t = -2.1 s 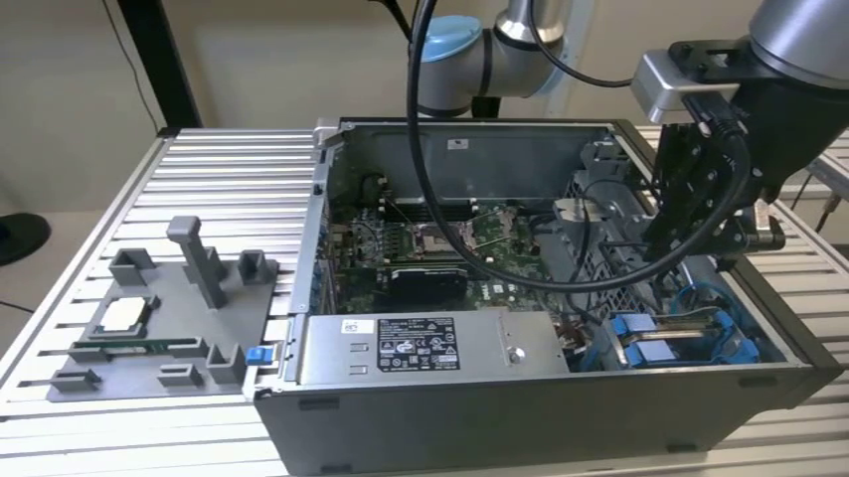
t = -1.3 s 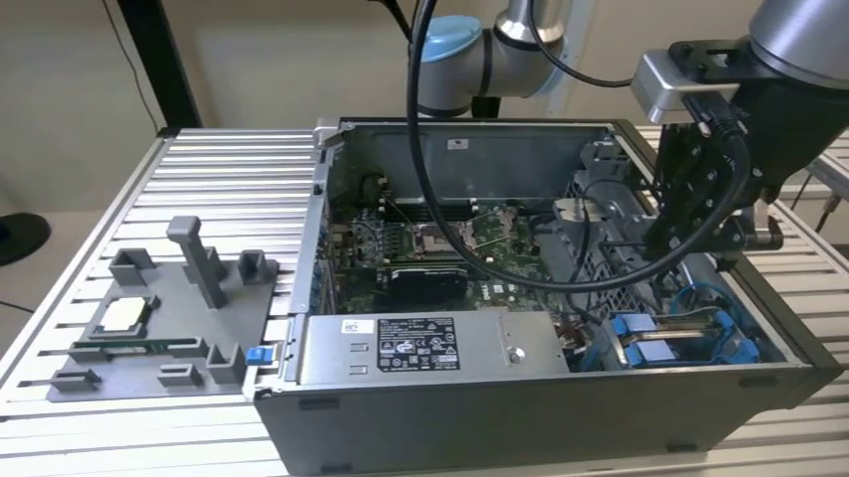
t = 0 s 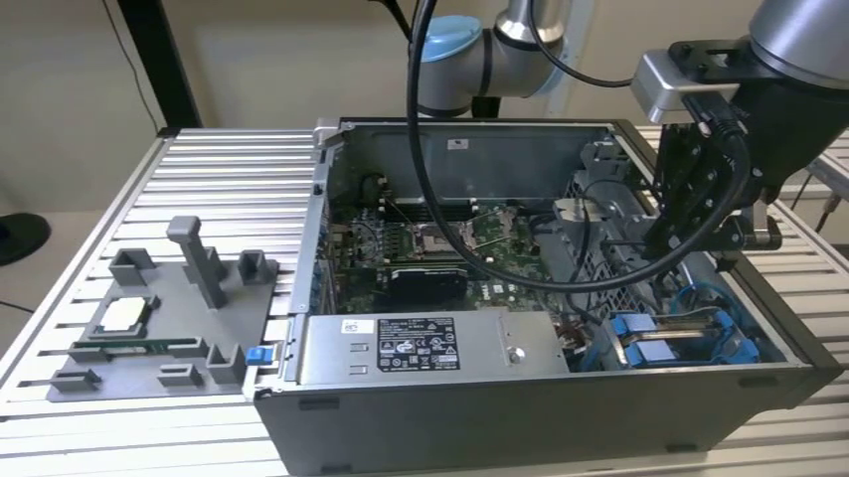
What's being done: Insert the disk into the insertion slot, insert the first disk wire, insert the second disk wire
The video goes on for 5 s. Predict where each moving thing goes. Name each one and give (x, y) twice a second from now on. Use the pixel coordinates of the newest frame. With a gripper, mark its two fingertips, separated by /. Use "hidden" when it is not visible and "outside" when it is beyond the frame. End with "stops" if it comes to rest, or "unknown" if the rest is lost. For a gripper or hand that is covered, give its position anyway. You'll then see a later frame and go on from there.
black disk wire: (624, 248) (625, 248) (627, 250) (632, 254) (637, 258) (642, 262) (646, 265) stops
gripper: (655, 248)/(655, 248) (656, 248)/(656, 248) (658, 253)/(658, 253) (664, 263)/(664, 263) (672, 274)/(672, 274) (680, 283)/(680, 283) (684, 287)/(684, 287) (684, 287)/(684, 287) (685, 287)/(685, 287) (685, 290)/(685, 290) (685, 295)/(685, 295)

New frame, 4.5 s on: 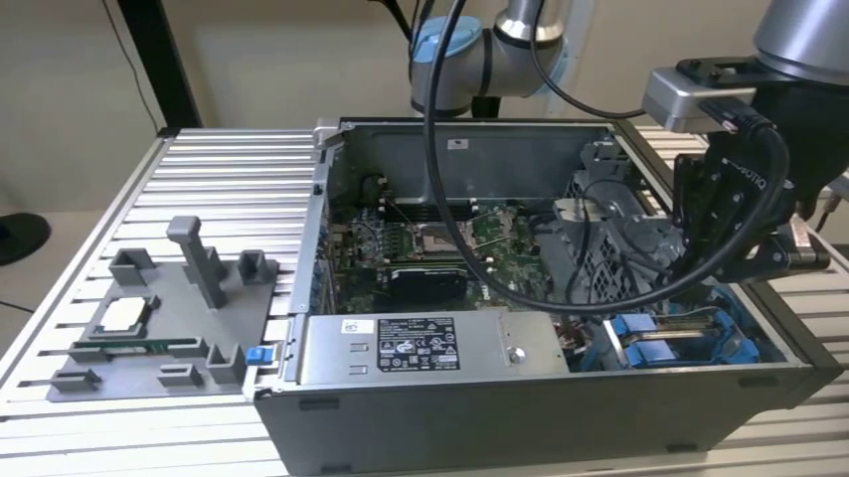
black disk wire: (647, 266) (648, 270) (649, 272) (650, 272) (651, 273) (656, 274) (660, 274) stops
gripper: (685, 290)/(685, 290) (685, 295)/(685, 295) (686, 298)/(686, 298) (685, 298)/(685, 298) (686, 301)/(686, 301) (690, 302)/(690, 302) (693, 296)/(693, 296) (694, 296)/(694, 296) (694, 300)/(694, 300) stops

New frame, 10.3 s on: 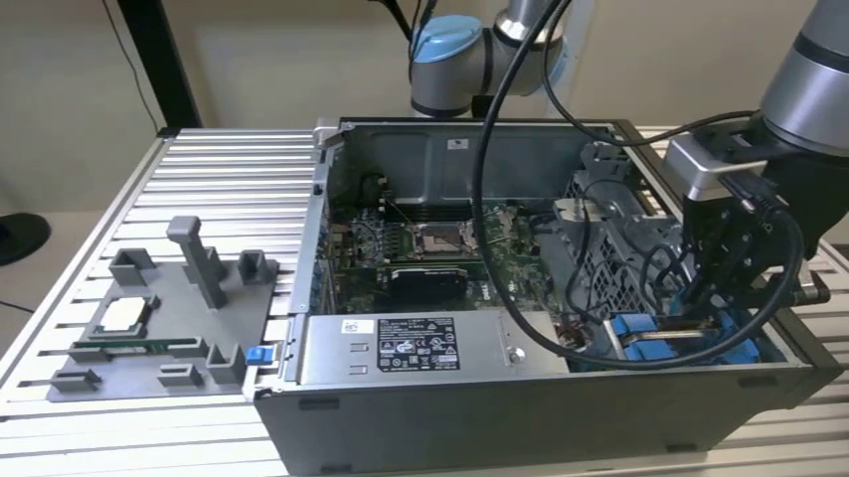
gripper: (696, 305)/(696, 305) (696, 306)/(696, 306) (696, 307)/(696, 307) (696, 308)/(696, 308) (696, 309)/(696, 309) (695, 310)/(695, 310) (693, 313)/(693, 313) (674, 269)/(729, 344) (684, 254)/(743, 330) (692, 241)/(755, 317) (697, 234)/(762, 310)

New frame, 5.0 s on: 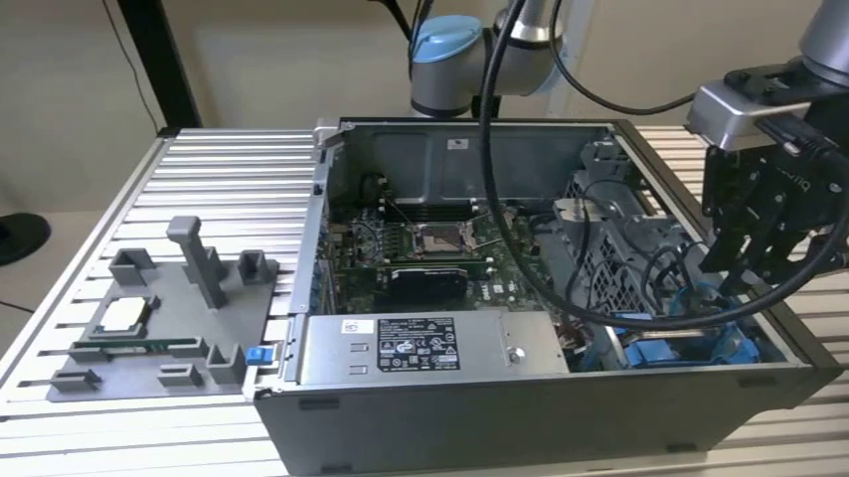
gripper: (697, 234)/(762, 310) (698, 232)/(764, 309) (699, 231)/(764, 308) (700, 229)/(767, 306) (708, 227)/(775, 304) (717, 213)/(789, 290) (722, 206)/(796, 283) stops

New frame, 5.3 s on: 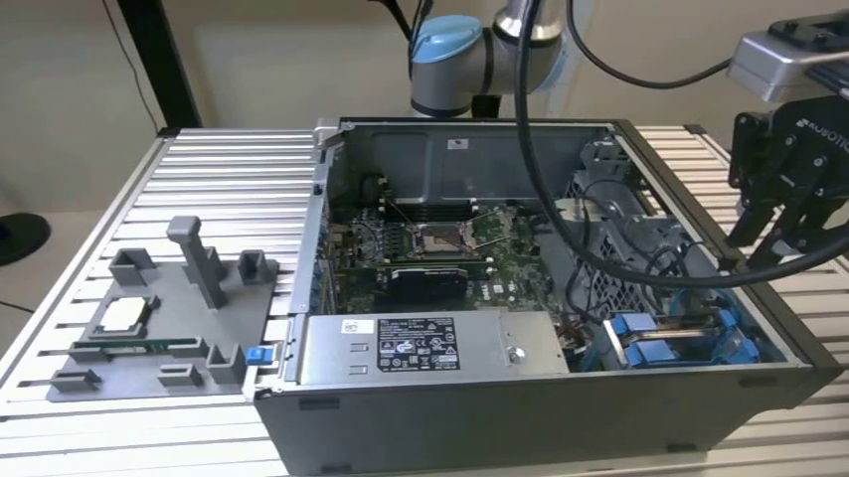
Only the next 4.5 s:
gripper: (722, 208)/(794, 283) (727, 210)/(799, 285) (727, 212)/(798, 287) (723, 212)/(793, 287) (719, 212)/(788, 287) (716, 211)/(783, 287) (712, 210)/(778, 286) stops

